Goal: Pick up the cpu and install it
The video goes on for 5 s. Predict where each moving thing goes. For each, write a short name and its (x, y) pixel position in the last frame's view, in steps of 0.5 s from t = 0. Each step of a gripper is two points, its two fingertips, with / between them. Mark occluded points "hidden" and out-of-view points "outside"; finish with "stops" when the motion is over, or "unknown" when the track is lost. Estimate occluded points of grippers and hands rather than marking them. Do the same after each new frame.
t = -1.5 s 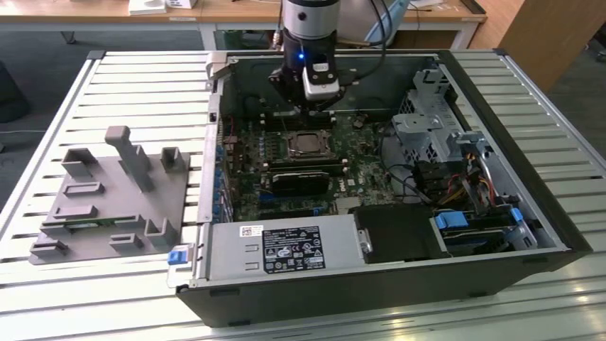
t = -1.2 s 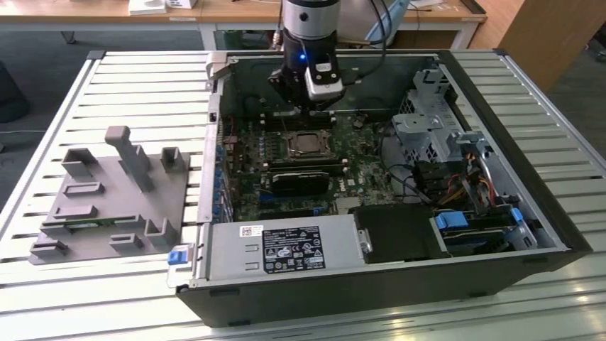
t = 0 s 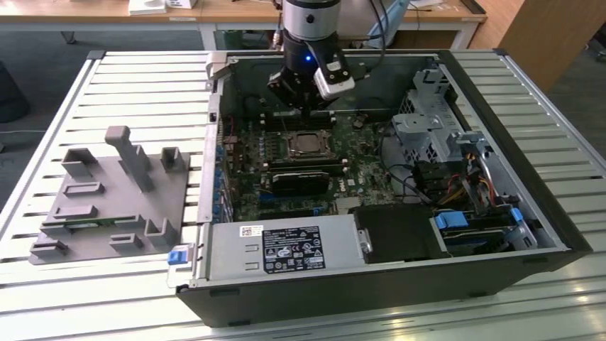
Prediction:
gripper: (305, 127)/(305, 127) (305, 127)/(304, 127) (305, 127)/(304, 127) (304, 127)/(304, 127) (304, 127)/(304, 127) (300, 128)/(299, 128) (295, 128)/(295, 128) (291, 128)/(290, 128) (287, 128)/(286, 128) (281, 129)/(281, 129) (277, 128)/(277, 128)

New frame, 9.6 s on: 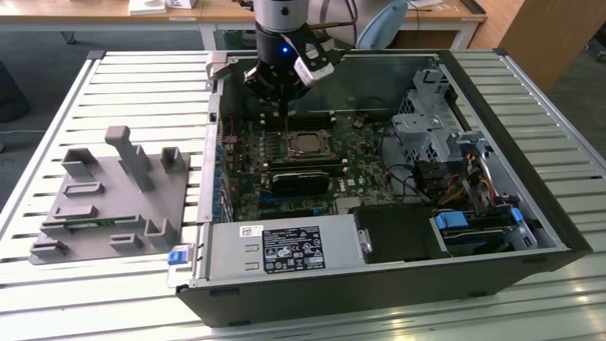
metal CPU socket lever: (286, 120) (287, 120) (289, 120) (295, 122) (302, 123) stops
gripper: (283, 119)/(282, 119) (284, 119)/(284, 119) (286, 119)/(285, 119) (287, 119)/(287, 119) (289, 119)/(288, 119) (290, 119)/(290, 119) (291, 119)/(291, 119) (294, 119)/(293, 119) (296, 120)/(296, 120) (299, 121)/(299, 121) (301, 122)/(301, 122)

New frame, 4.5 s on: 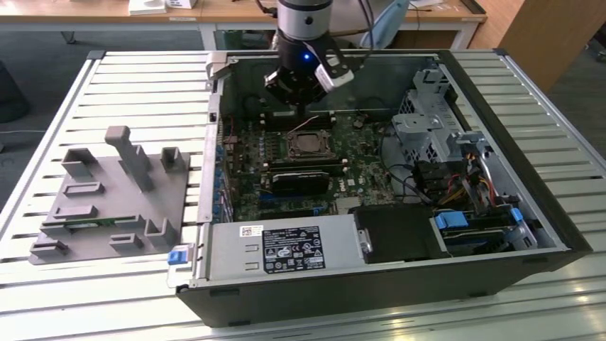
gripper: (299, 121)/(299, 121) (301, 122)/(301, 122) (302, 122)/(301, 122) (303, 123)/(302, 123) (304, 124)/(304, 124) (304, 124)/(304, 124) (305, 123)/(305, 124) (307, 124)/(307, 124) (309, 125)/(309, 125) stops

